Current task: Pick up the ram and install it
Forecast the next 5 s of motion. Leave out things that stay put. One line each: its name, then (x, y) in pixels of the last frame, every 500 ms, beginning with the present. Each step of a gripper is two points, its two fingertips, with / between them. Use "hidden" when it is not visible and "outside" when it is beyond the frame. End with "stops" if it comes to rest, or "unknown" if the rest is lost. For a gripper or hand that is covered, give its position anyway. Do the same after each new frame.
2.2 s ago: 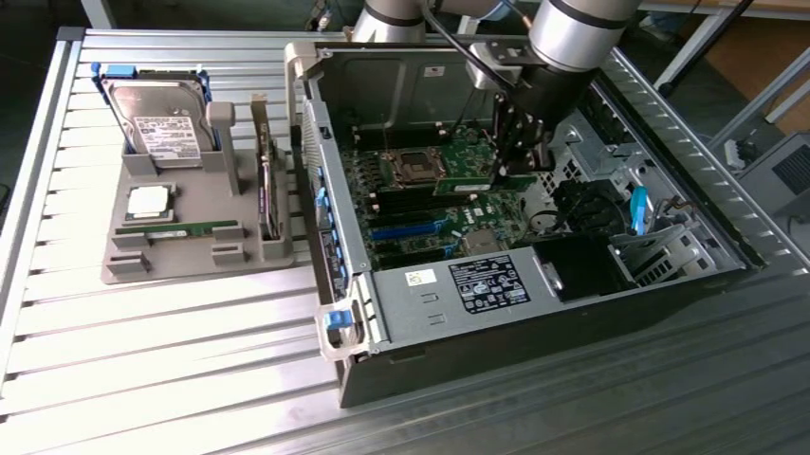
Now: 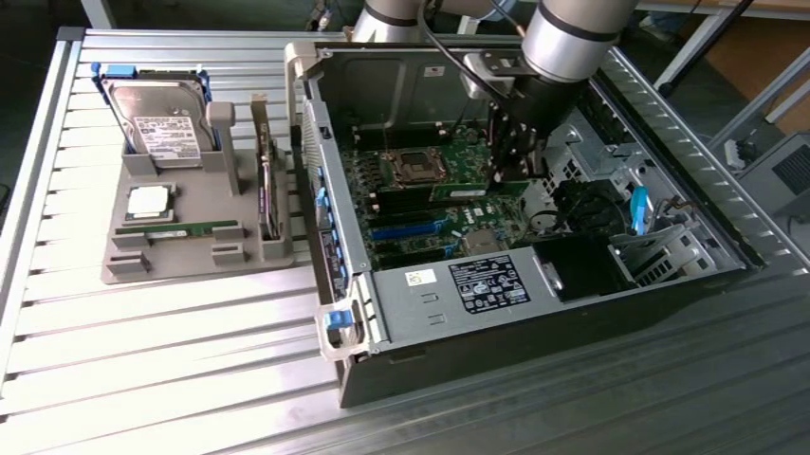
green RAM stick: (478, 191) (477, 192) (475, 193) (474, 195) (472, 196) (461, 196) (449, 196) (440, 196) (437, 195) stops
gripper: (493, 186)/(493, 186) (493, 187)/(493, 188) (492, 188)/(492, 189) (491, 190)/(491, 190) (486, 191)/(486, 192) (481, 191)/(481, 192) (462, 191)/(462, 191) (451, 188)/(451, 189) (446, 187)/(446, 187) stops

